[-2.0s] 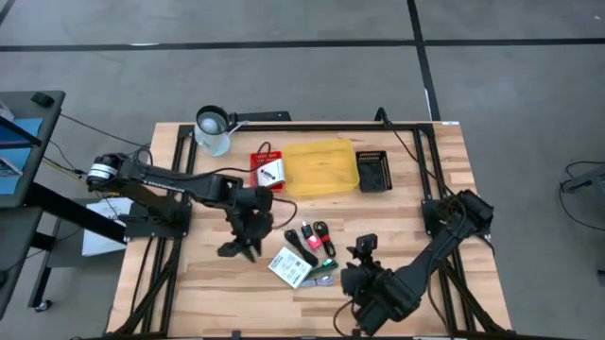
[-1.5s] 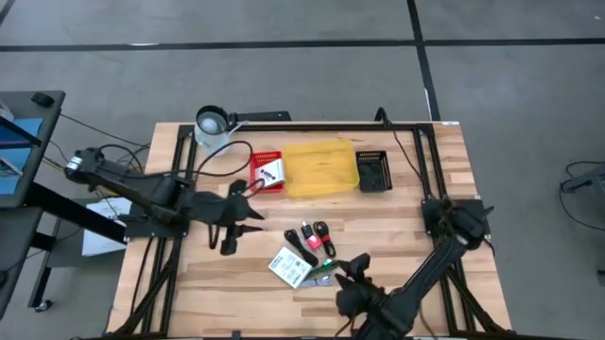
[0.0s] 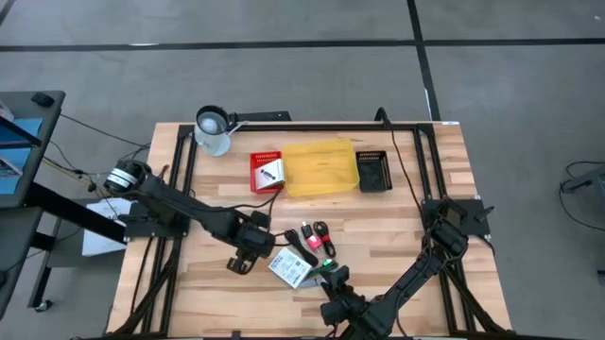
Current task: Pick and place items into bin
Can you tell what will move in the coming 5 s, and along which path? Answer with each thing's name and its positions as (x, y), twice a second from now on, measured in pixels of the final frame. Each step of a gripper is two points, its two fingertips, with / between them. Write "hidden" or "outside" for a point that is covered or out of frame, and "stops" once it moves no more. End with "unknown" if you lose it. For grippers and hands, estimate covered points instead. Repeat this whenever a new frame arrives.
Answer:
robot's left gripper: (261, 245)/(257, 252) (267, 245)/(264, 252) (266, 246)/(263, 253) (266, 246)/(263, 253) (267, 247)/(264, 254) (267, 248)/(264, 255) (271, 250)/(268, 256) stops
robot's right gripper: (322, 282)/(320, 272) (322, 282)/(320, 272) (317, 280)/(313, 270) (316, 282)/(309, 273) (313, 278)/(306, 269) (313, 278)/(306, 269) (311, 275)/(304, 266) (309, 272)/(302, 264) (306, 270)/(299, 262) (301, 263)/(294, 256) (296, 260)/(294, 259)

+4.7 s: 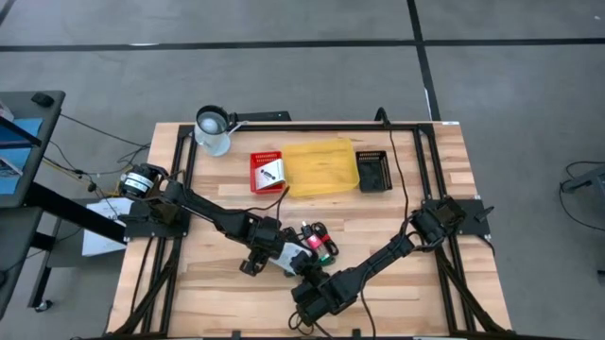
white printed box: (293, 258) (296, 256) (299, 257) (308, 257) (311, 259) (308, 257) (306, 251) (303, 244) (301, 239) (298, 235) (295, 231)
robot's left gripper: (272, 252)/(269, 258) (271, 252)/(268, 258) (266, 251)/(263, 258) (284, 251)/(281, 258) (297, 216)/(296, 223) (275, 193)/(275, 200) (268, 215)/(267, 223) (280, 218)/(280, 224) (287, 221)/(287, 228) stops
robot's right gripper: (298, 264)/(293, 258) (296, 259)/(295, 258) (302, 264)/(301, 263) (315, 263)/(314, 261) (319, 270)/(318, 268) (317, 268)/(316, 266) (312, 257)/(311, 255) (309, 250)/(308, 248) (307, 246)/(307, 245) (304, 241)/(303, 239) (298, 239)/(298, 236)

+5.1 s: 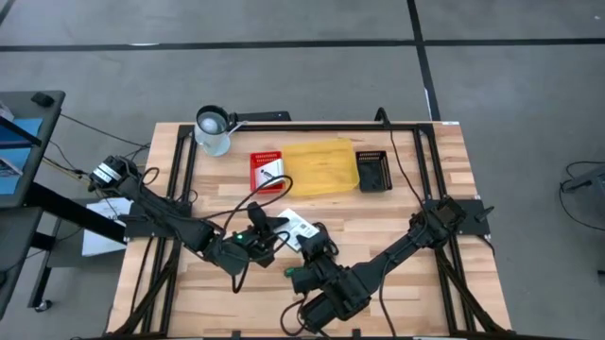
white printed box: (294, 230) (293, 228) (280, 208) (267, 186) (253, 164) stops
robot's left gripper: (289, 220)/(289, 226) (287, 217)/(287, 219) (274, 202)/(274, 203) (257, 171)/(257, 172) (246, 159)/(245, 160) (243, 155)/(242, 156) (250, 161)/(248, 162) stops
robot's right gripper: (298, 239)/(298, 237) (299, 241)/(298, 237) (309, 249)/(306, 240) (308, 248)/(305, 239) (307, 244)/(304, 235) (305, 235)/(302, 227) stops

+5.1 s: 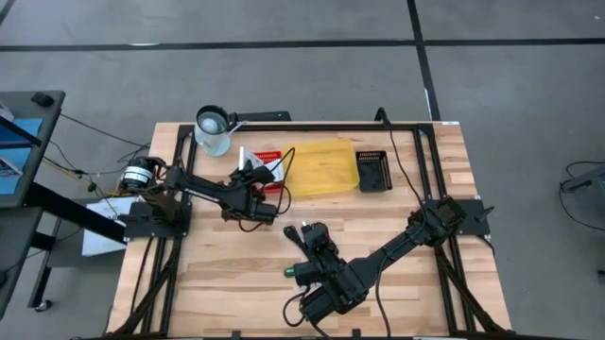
robot's left gripper: (249, 161)/(246, 162) (250, 163)/(247, 164) (252, 160)/(244, 163) (258, 158)/(250, 160) (267, 150)/(259, 153) (272, 127)/(269, 133) (250, 134)/(256, 147) (240, 164)/(246, 176) (237, 184)/(243, 196) (227, 188)/(234, 198) (233, 200)/(238, 212)
robot's right gripper: (305, 236)/(303, 227) (305, 236)/(303, 227) (305, 236)/(303, 227) (305, 236)/(303, 227) (306, 240)/(304, 231) (308, 248)/(306, 240) (329, 229)/(331, 215) (363, 187)/(368, 173) (353, 209)/(357, 198) (340, 226)/(346, 218) (331, 244)/(336, 236)

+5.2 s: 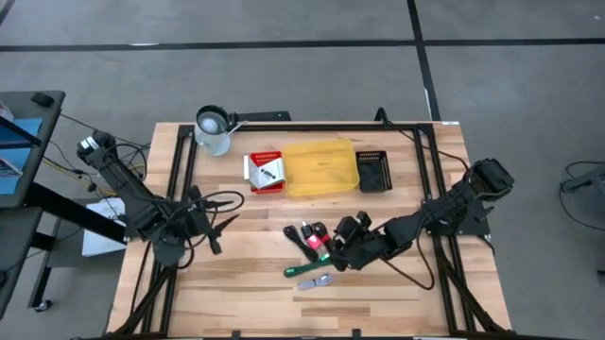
black cable with red strap: (325, 239) (325, 239) (325, 239) (325, 239) (325, 238) (322, 239) (321, 228) (324, 176) (336, 170) hidden (337, 175)
robot's left gripper: (235, 202)/(240, 213) (244, 210)/(243, 223) (245, 214)/(243, 226) (245, 207)/(244, 219) stops
robot's right gripper: (329, 240)/(334, 232) (329, 242)/(335, 234) (332, 244)/(340, 233) (329, 250)/(337, 239) (328, 248)/(335, 239) (330, 243)/(332, 241) (330, 231)/(331, 230) (333, 179)/(334, 178) (337, 156)/(340, 150) (329, 184)/(333, 173) (330, 252)/(329, 240)

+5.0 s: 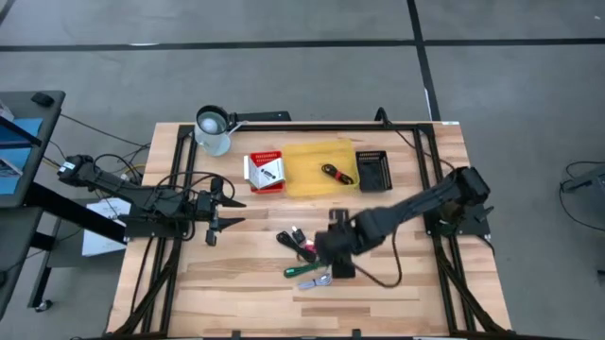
robot's right gripper: (330, 252)/(329, 240) (321, 283)/(319, 272) (323, 293)/(320, 283) (321, 288)/(319, 278) (317, 292)/(316, 283) (318, 290)/(317, 281) (321, 288)/(321, 279) (325, 281)/(324, 274) (329, 287)/(328, 284) (331, 241)/(331, 239) (329, 184)/(329, 182)

